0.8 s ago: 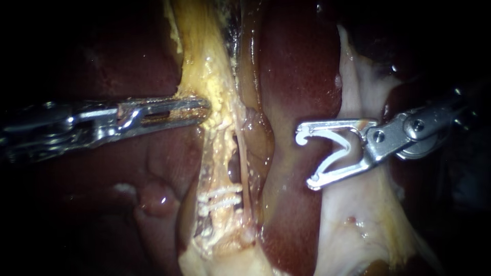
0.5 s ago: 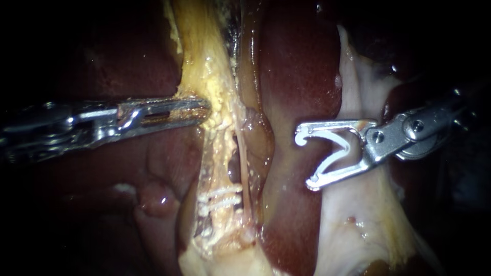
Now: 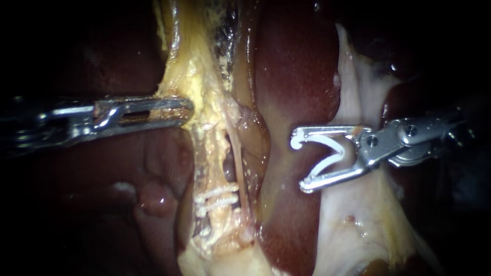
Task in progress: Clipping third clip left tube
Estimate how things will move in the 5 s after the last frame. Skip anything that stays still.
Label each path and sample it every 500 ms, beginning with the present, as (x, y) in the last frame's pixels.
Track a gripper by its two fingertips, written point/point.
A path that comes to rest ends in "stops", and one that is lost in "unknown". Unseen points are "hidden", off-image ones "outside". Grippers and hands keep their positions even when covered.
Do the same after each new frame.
white surgical clip: (320, 156) (298, 169) (269, 169) (240, 169) (231, 173) (228, 177) (220, 184) (205, 191) (193, 194) (185, 191) (185, 169)
yellow gallbladder with duct: (202, 102) (191, 100) (190, 101) (189, 102) (188, 103) (187, 103) (187, 104) (187, 105) (186, 107) (186, 106) (187, 102)
left gripper: (192, 103)/(189, 120) (168, 93)/(165, 109) (166, 95)/(163, 112) (163, 97)/(160, 114) stops
right gripper: (292, 133)/(303, 189) (269, 146)/(280, 202) (243, 150)/(251, 198) (217, 153)/(222, 194) (212, 158)/(212, 197) (207, 164)/(212, 203) (198, 170)/(206, 209) (181, 178)/(193, 215) (165, 183)/(182, 217) (159, 182)/(174, 211) (160, 162)/(170, 186)

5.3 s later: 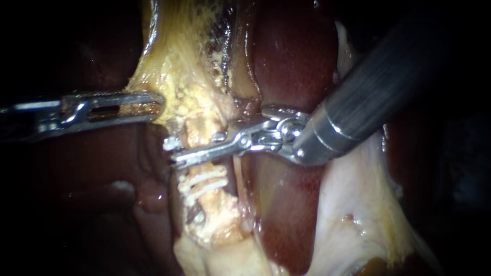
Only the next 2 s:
white surgical clip: (189, 150) (186, 154) (184, 158) stops
right gripper: (164, 142)/(171, 163) (160, 148)/(170, 166) (157, 155)/(162, 167) (156, 160)/(158, 168) (156, 161)/(158, 169)

